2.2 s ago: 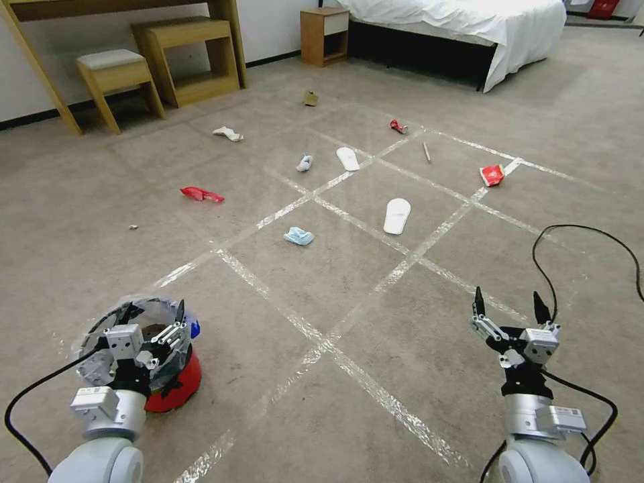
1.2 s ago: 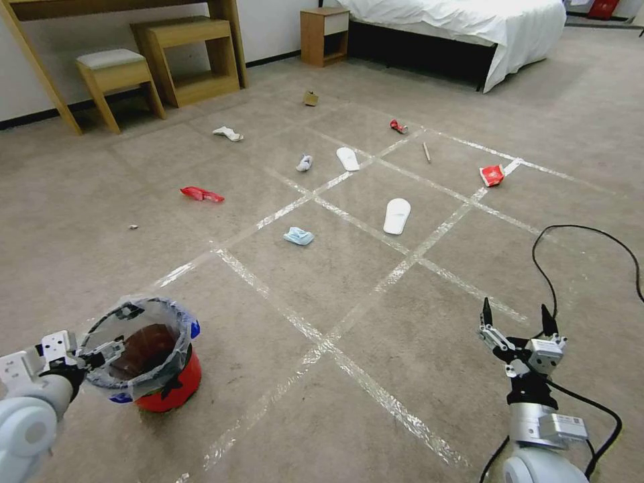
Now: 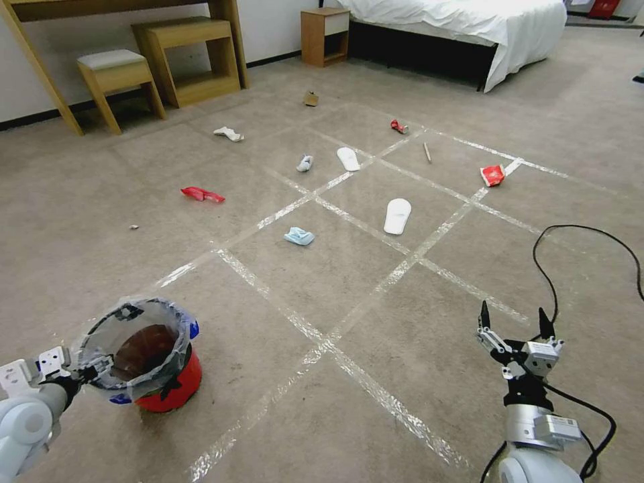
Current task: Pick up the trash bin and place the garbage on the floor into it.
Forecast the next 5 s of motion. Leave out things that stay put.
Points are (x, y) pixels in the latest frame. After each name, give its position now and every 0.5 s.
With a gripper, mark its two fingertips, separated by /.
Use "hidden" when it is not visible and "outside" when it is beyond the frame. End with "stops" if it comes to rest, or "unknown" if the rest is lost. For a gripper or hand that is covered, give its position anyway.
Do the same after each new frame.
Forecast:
red trash bin with plastic liner: (142, 354) (146, 354) (151, 354) (148, 344) (146, 337) (147, 335) stops
light blue face mask: (299, 236) (299, 236) (299, 236) (299, 236) (299, 236) (297, 249) (295, 264) (293, 284) (291, 307) (291, 327) (291, 338)
white slipper: (397, 216) (397, 216) (397, 216) (397, 216) (397, 216) (399, 227) (402, 240) (406, 257) (411, 276) (416, 292) (420, 302)
robot's left gripper: (75, 376)/(114, 359) (97, 368)/(110, 363) (109, 363)/(110, 362) (100, 344)/(100, 344) (95, 340)/(96, 340) (99, 339)/(100, 339) (103, 338)/(103, 338) stops

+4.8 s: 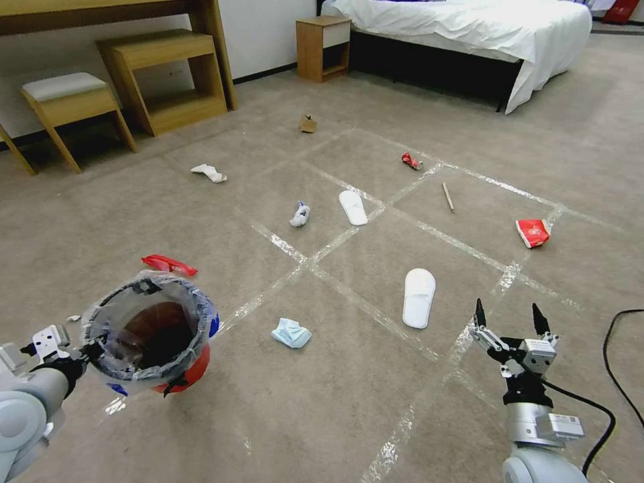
red trash bin with plastic liner: (151, 333) (150, 332) (153, 335) (151, 346) (142, 357) (132, 360) stops
light blue face mask: (291, 334) (291, 345) stops
robot's left gripper: (105, 338)/(106, 338) (104, 338)/(105, 338) (107, 340)/(108, 340) (108, 351)/(108, 351) (95, 367)/(95, 367) (84, 372)/(84, 372) (82, 373)/(82, 373) (83, 373)/(84, 373) (81, 374)/(81, 374) (85, 374)/(85, 374) (87, 372)/(87, 372)
robot's right gripper: (535, 307)/(479, 301) (535, 306)/(479, 301) (527, 301)/(476, 292) (422, 308)/(387, 297) (330, 345)/(296, 338) (310, 350)/(277, 346) (306, 348)/(273, 346) (308, 346)/(275, 346) (298, 349)/(271, 350) (290, 349)/(283, 349) (295, 349)/(294, 349)

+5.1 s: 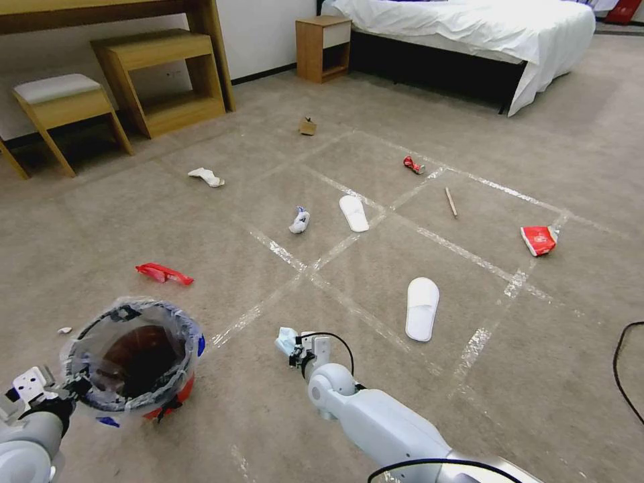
red trash bin with plastic liner: (134, 358) (142, 351) (155, 342) (167, 333) (163, 330) (161, 330) (160, 330) (158, 330) stops
light blue face mask: (289, 342) (292, 288) (272, 248) (204, 256) (173, 287) (156, 300) (149, 307) (153, 320) (180, 355) (182, 357) (183, 359)
robot's left gripper: (86, 372)/(87, 371) (97, 361)/(98, 360) (110, 350)/(110, 350) (123, 342)/(124, 342) (119, 339)/(119, 339) (119, 340)/(119, 340) (117, 340)/(117, 340) (115, 341)/(116, 340) (113, 343)/(113, 343) stops
robot's right gripper: (296, 348)/(296, 348) (306, 284)/(305, 284) (286, 257)/(286, 257) (226, 272)/(226, 272) (198, 302)/(198, 302) (181, 308)/(181, 308) (173, 314)/(173, 314) (173, 316)/(169, 319) (180, 310)/(153, 333) (186, 302)/(140, 339) (151, 238)/(95, 269)

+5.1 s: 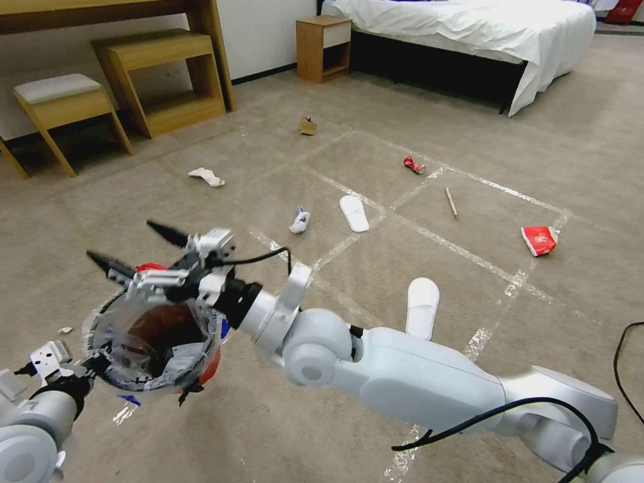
red trash bin with plastic liner: (154, 333) (151, 331) (144, 329) (128, 329) (131, 330) (129, 332) stops
light blue face mask: (183, 359) (181, 356) (174, 353) (162, 351) stops
white slipper: (423, 309) (423, 309) (423, 309) (423, 309) (423, 310) (425, 317) (432, 343) (441, 369) (440, 368) (440, 373) (441, 378)
robot's left gripper: (109, 346)/(109, 346) (104, 342)/(104, 342) (87, 342)/(87, 342) (77, 341)/(77, 340) stops
robot's right gripper: (155, 218)/(98, 248) (292, 146)/(254, 153) (469, 128)/(430, 126) (533, 185)/(476, 190) (511, 251)/(458, 249) (500, 260)/(448, 258) (498, 258)/(447, 256) (497, 258)/(446, 256) (495, 258)/(444, 255) stops

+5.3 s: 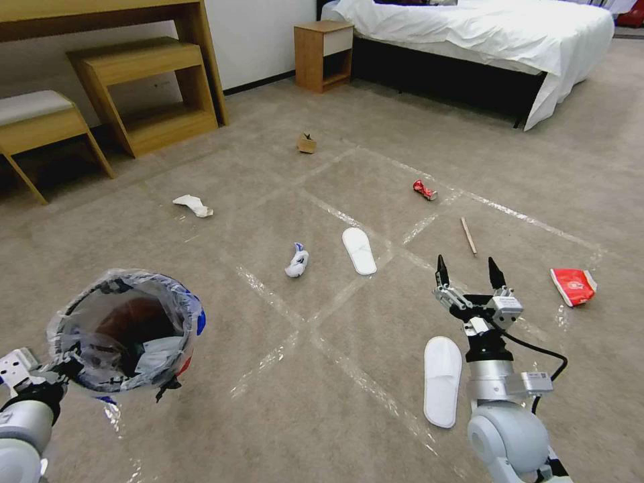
red trash bin with plastic liner: (126, 333) (126, 333) (128, 334) (129, 334) (130, 335) (132, 335) (132, 336) (133, 336) (135, 334) (152, 327) (174, 328)
light blue face mask: (160, 354) (160, 354) (161, 356) (162, 356) (162, 356) (163, 356) (163, 357) (164, 357) (166, 356) (183, 349) (202, 351)
white slipper: (442, 381) (444, 385) (444, 385) (444, 385) (444, 385) (444, 385) (442, 382) (440, 379) (434, 334) (402, 225) (326, 166)
robot's left gripper: (77, 347)/(78, 346) (78, 347)/(79, 346) (78, 349)/(79, 349) (83, 348)/(84, 348) (84, 349)/(84, 348) (85, 348)/(85, 347) (86, 347)/(87, 346) (85, 348)/(86, 348) (88, 347)/(89, 346) (104, 338)/(105, 338) (130, 337)/(131, 336)
robot's right gripper: (492, 261)/(442, 258) (509, 314)/(466, 296) (493, 361)/(455, 343) (467, 378)/(433, 360) (461, 380)/(430, 362) (452, 377)/(428, 363) (444, 371)/(432, 364) (439, 369)/(438, 368) (440, 332)/(440, 332) (408, 233)/(408, 233) (323, 176)/(322, 177)

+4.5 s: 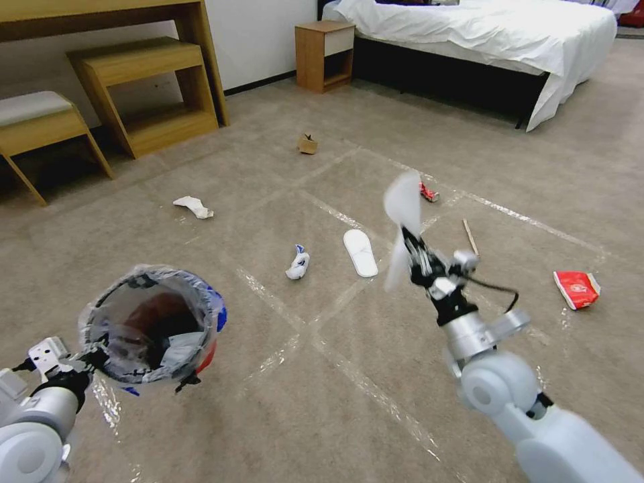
red trash bin with plastic liner: (152, 327) (174, 328) (178, 329) (174, 328) stops
light blue face mask: (183, 349) (202, 351) (207, 352) (204, 352) (202, 352) (201, 351) (200, 351) (199, 351) hidden hidden hidden
white slipper: (402, 225) (326, 166) (201, 216) (123, 254) (91, 272) (111, 280) (124, 282) (131, 293) (148, 321) (161, 338) (173, 351)
robot's left gripper: (104, 338)/(105, 338) (130, 337)/(131, 336) (134, 338)/(135, 337) (131, 338)/(131, 337) (129, 336)/(129, 336) stops
robot's right gripper: (408, 233)/(408, 233) (323, 176)/(322, 177) (215, 227)/(215, 227) (146, 259)/(146, 260) (110, 277)/(109, 278) (124, 282)/(123, 283) (137, 285)/(136, 286) (145, 293)/(135, 305) (158, 291)/(130, 328) (169, 286)/(136, 329) (165, 272)/(132, 313)

